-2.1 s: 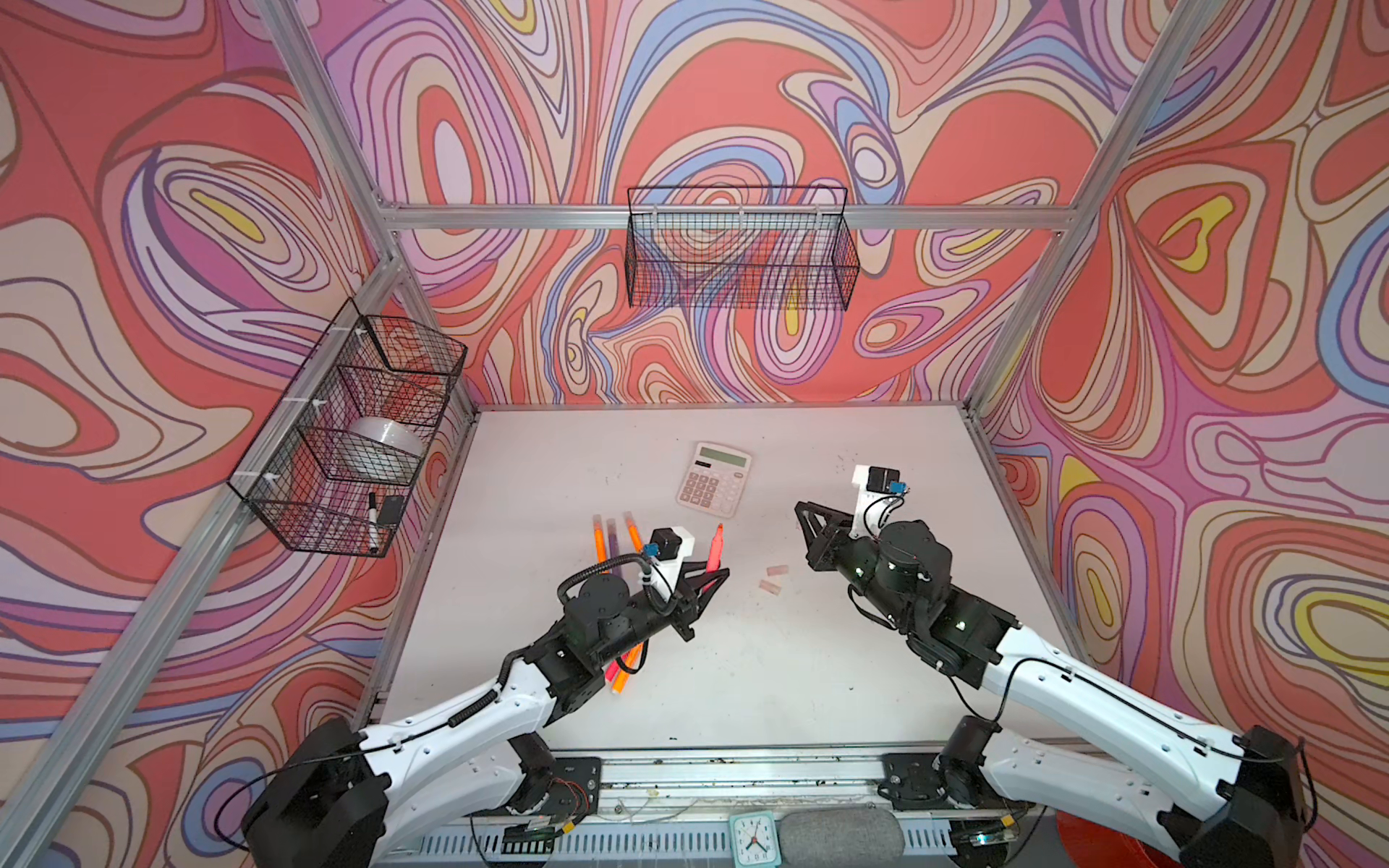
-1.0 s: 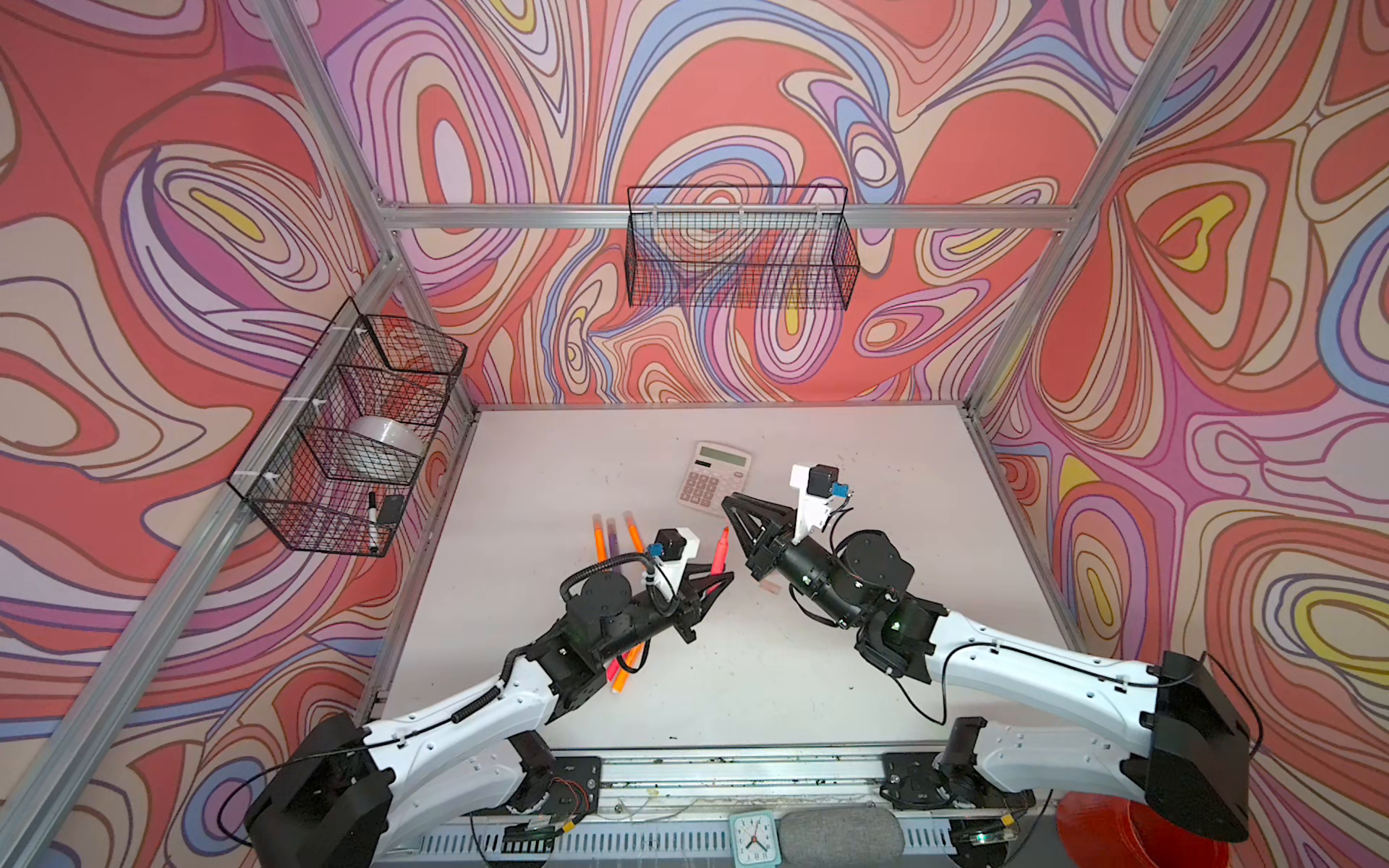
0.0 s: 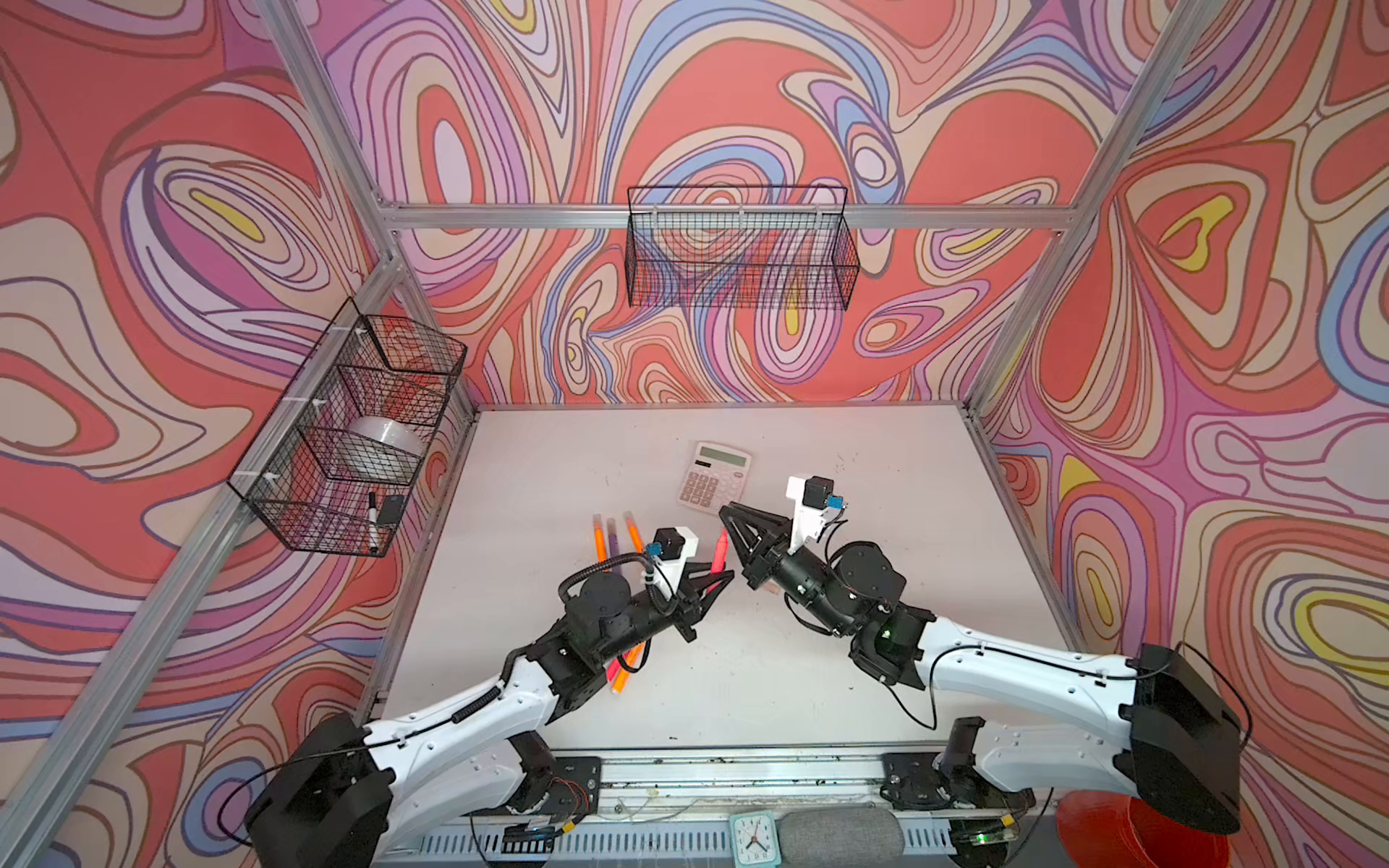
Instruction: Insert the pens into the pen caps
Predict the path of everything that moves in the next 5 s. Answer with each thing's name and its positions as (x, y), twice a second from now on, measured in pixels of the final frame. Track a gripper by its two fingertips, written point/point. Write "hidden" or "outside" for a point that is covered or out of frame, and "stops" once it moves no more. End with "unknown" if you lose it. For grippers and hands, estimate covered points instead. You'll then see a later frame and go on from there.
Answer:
robot's right gripper: (723, 509)/(727, 507) (720, 520)/(725, 517) (740, 533)/(766, 521) (707, 504)/(732, 496) (703, 509)/(721, 503) (701, 510)/(718, 504) (701, 509)/(716, 504) (708, 509)/(714, 507) (704, 513)/(714, 510) (708, 515)/(713, 513) (715, 527)/(720, 526)

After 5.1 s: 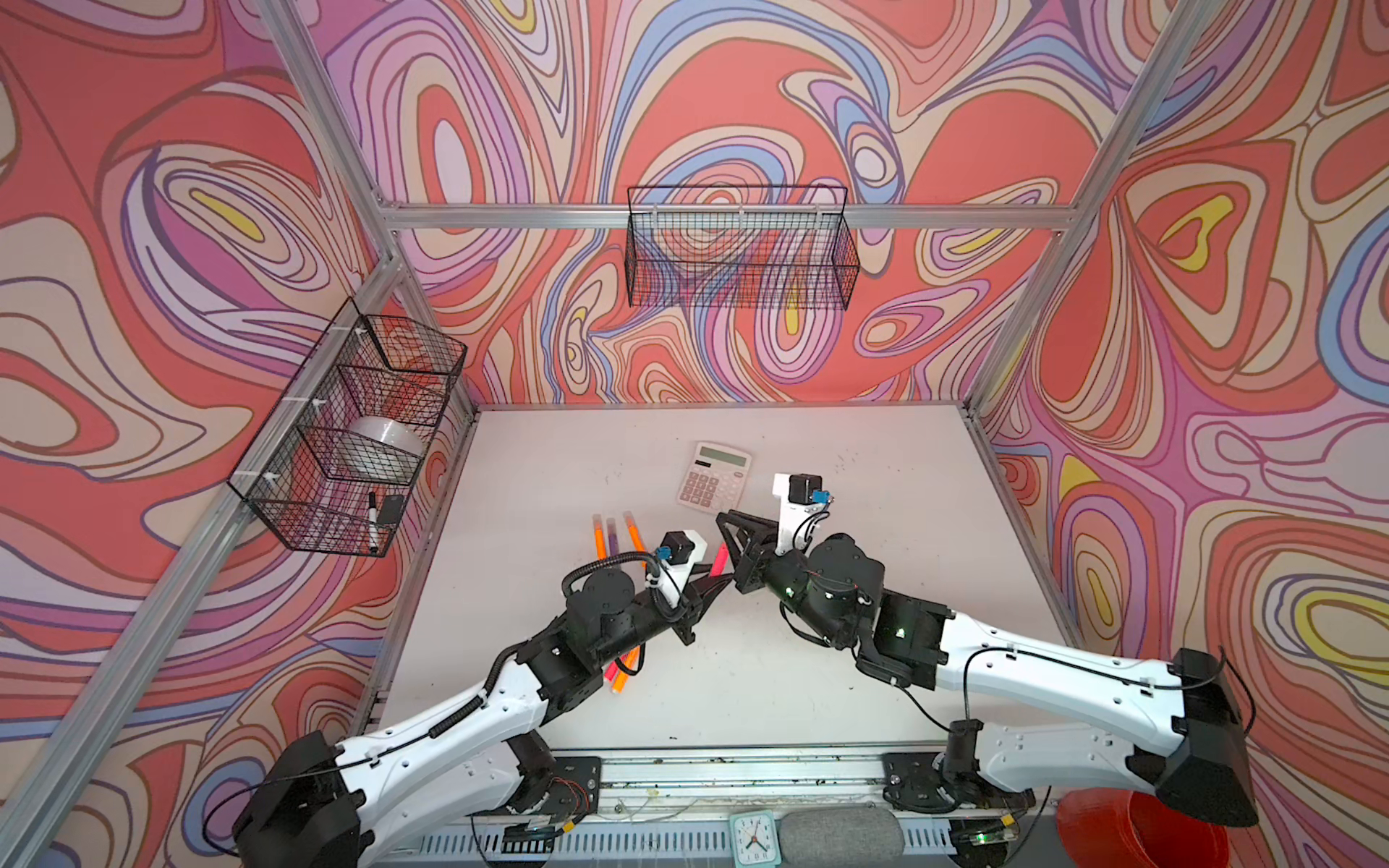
pink highlighter pen: (716, 562) (716, 556) (712, 553) (705, 551) (694, 545) (666, 627) (665, 594) (670, 580) (675, 566) stops
translucent pink pen cap: (725, 538) (728, 534) (725, 532) (721, 529) (716, 527) (681, 605) (673, 572) (668, 557) (664, 542) stops
robot's left gripper: (723, 565)/(729, 571) (725, 546)/(731, 553) (714, 547)/(720, 554) (709, 545)/(714, 551) (704, 531)/(709, 537) (635, 470)/(636, 470) (581, 521)/(602, 514) (559, 563)/(589, 545) (555, 561)/(587, 543) (561, 549)/(599, 533) (582, 588)/(618, 579)
robot's right gripper: (718, 521)/(723, 520) (727, 508)/(732, 507) (724, 518)/(728, 518) (716, 516)/(721, 516) (714, 512)/(717, 511) (674, 589)/(679, 586) (687, 534)/(692, 533) (663, 527)/(668, 526) (653, 530)/(663, 528) (690, 501)/(719, 495) (839, 532)/(878, 537)

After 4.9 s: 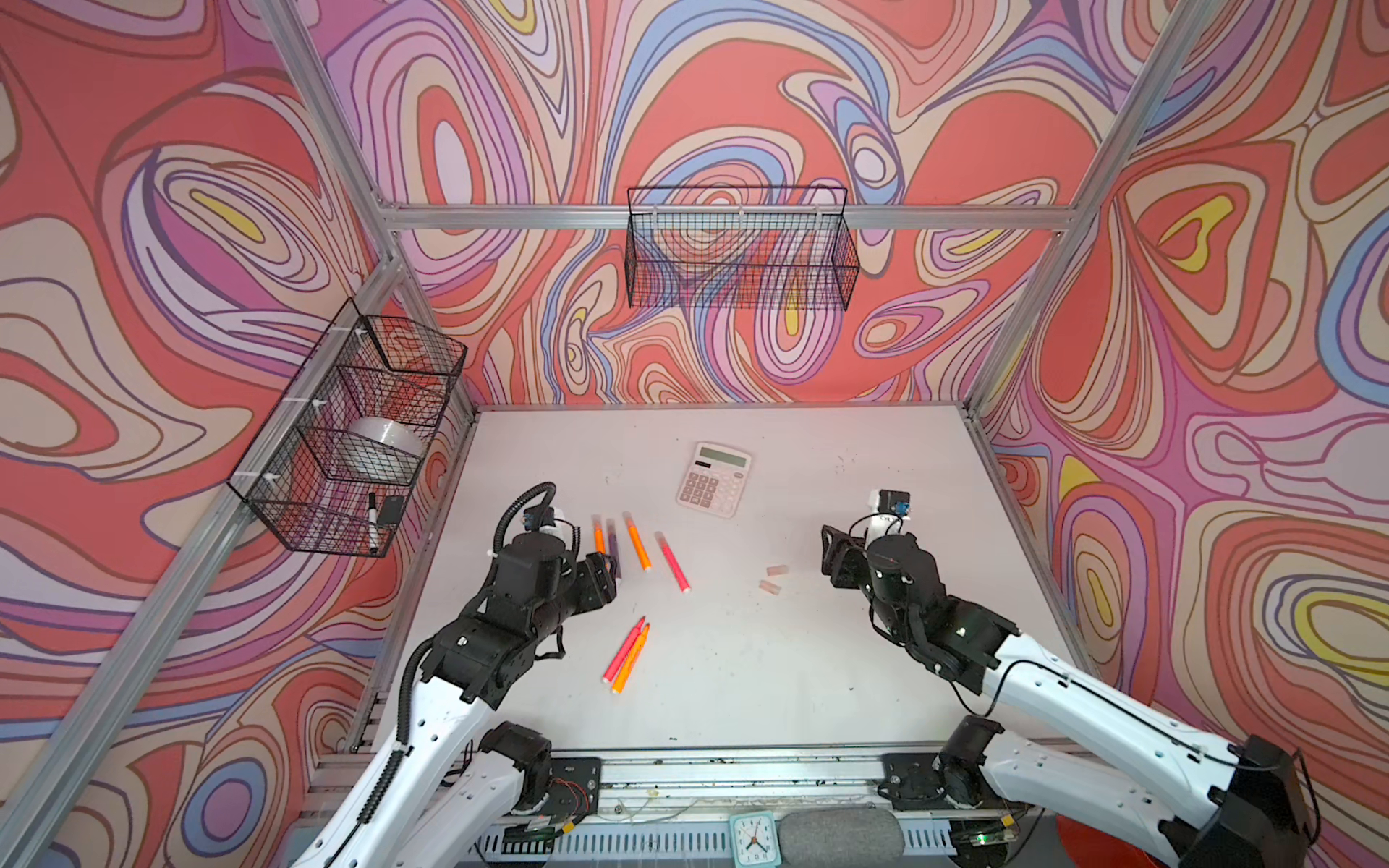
orange highlighter pen: (629, 660) (629, 660) (629, 660) hidden hidden hidden (731, 523) (743, 545) (755, 557) (764, 558) (770, 562)
robot's left gripper: (577, 570)/(614, 560) (607, 638)/(638, 636) (613, 655)/(638, 654) (618, 666)/(641, 666) (624, 675)/(643, 676) (643, 670)/(650, 671) (694, 598)/(701, 599) (734, 587)/(740, 590) (748, 570)/(753, 574) (757, 577)/(761, 581) (761, 582)/(766, 587)
robot's right gripper: (824, 527)/(862, 530) (857, 547)/(899, 555) (851, 544)/(893, 553) (852, 541)/(896, 550) (851, 542)/(895, 551) (850, 542)/(893, 551) (848, 545)/(890, 553) (849, 544)/(885, 552) (797, 561)/(818, 555) (760, 564)/(774, 558) (759, 561)/(772, 557)

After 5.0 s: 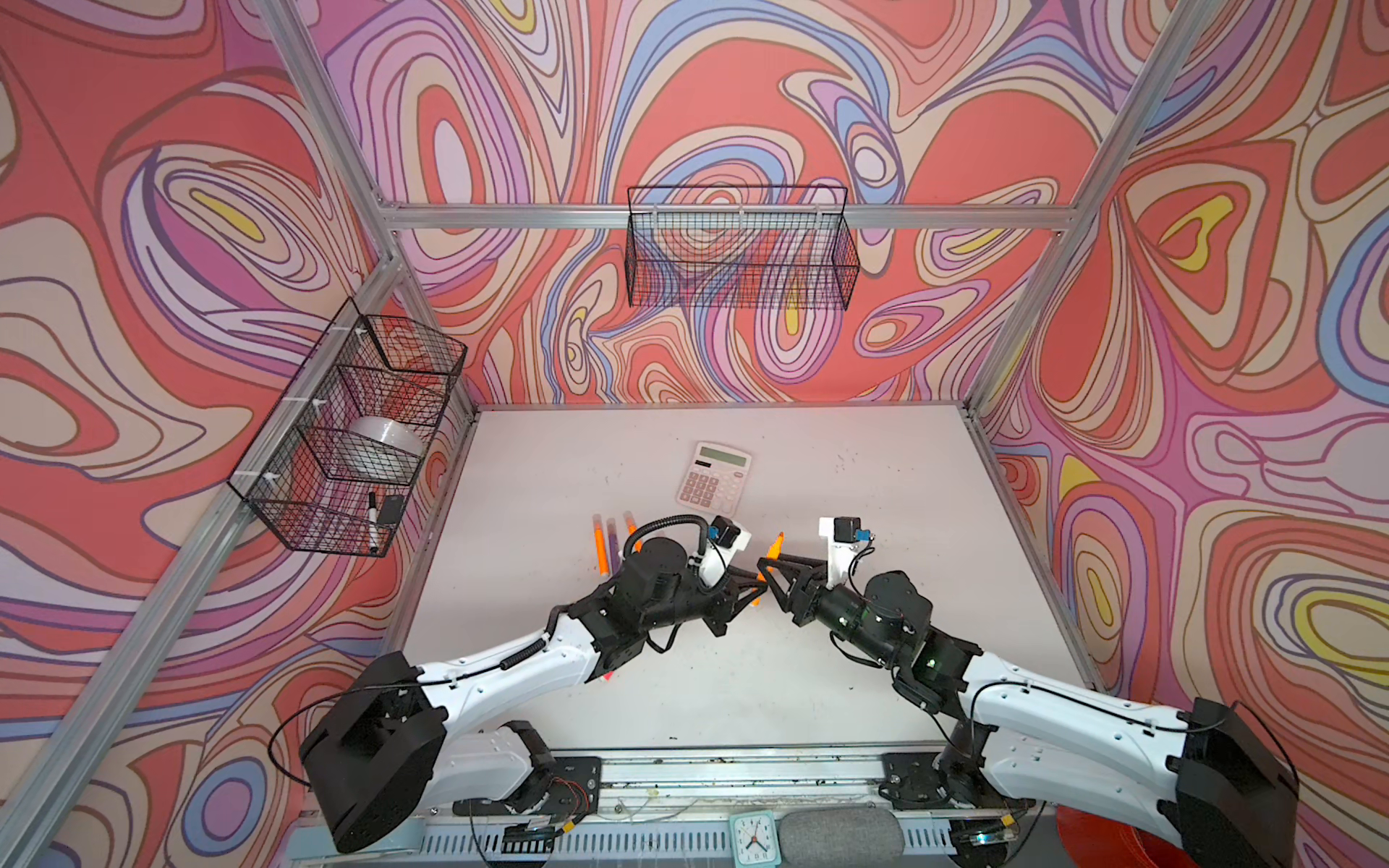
orange highlighter pen: (770, 562) (773, 569) (759, 569) (754, 567) (753, 568) (724, 574) (698, 580) (694, 576) (683, 562) stops
robot's left gripper: (761, 582)/(766, 587) (765, 588)/(769, 593) (760, 585)/(772, 597) (759, 585)/(769, 596) (757, 584)/(763, 591) (750, 582)/(755, 587) (701, 579)/(707, 584) (703, 574)/(709, 580) (687, 560)/(694, 564) stops
robot's right gripper: (759, 561)/(772, 557) (762, 559)/(765, 558) (744, 563)/(748, 562) (739, 559)/(743, 558) (743, 560)/(747, 559) (736, 566)/(758, 559) (776, 576)/(804, 575) (755, 567)/(767, 567) (744, 570)/(753, 570) (749, 571)/(756, 571) (762, 576)/(766, 576)

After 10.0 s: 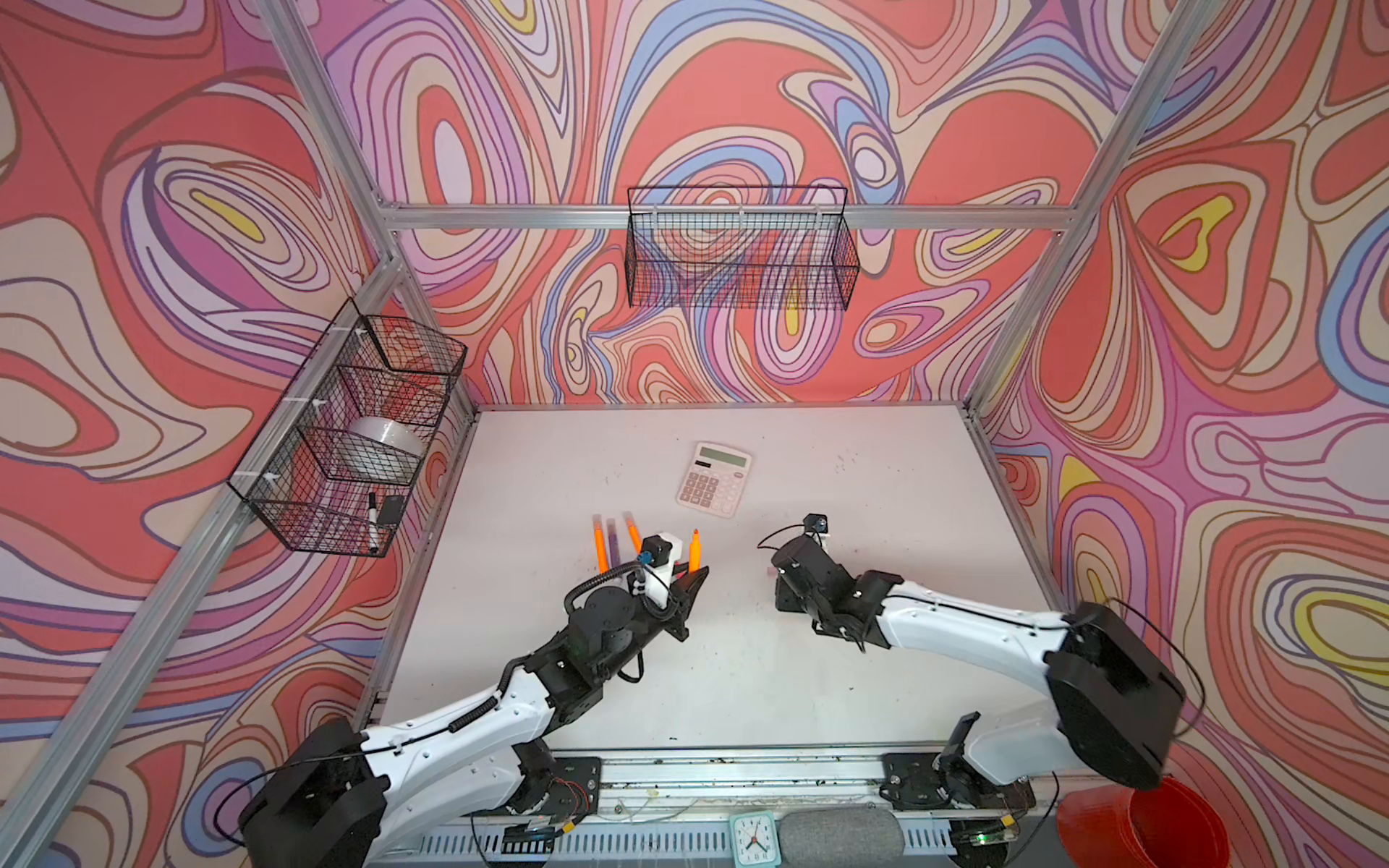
orange highlighter pen: (694, 556) (726, 574) (743, 584) (744, 584) (744, 584) (741, 586) (740, 582) (736, 582) (736, 582) (736, 582) (729, 597)
translucent orange pen cap: hidden hidden (753, 529) (748, 539) (749, 550) (745, 559) (744, 550) (743, 553) (742, 553) (742, 553) (738, 569)
robot's left gripper: (700, 565)/(707, 569) (746, 590)/(750, 597) (751, 597)/(755, 604) (751, 597)/(755, 603) (750, 595)/(754, 601) (750, 594)/(754, 600) (749, 591)/(753, 597) (746, 589)/(750, 595) (743, 587)/(747, 594) (742, 588)/(747, 594) (737, 601)/(742, 607)
robot's right gripper: (789, 577)/(794, 577) (774, 517)/(778, 516) (756, 515)/(758, 513) (748, 529)/(750, 527) (750, 540)/(752, 538) (743, 555)/(754, 544) (769, 552)/(788, 535) (722, 532)/(741, 524) (722, 534)/(735, 529) (729, 534)/(732, 532) (727, 551)/(731, 550)

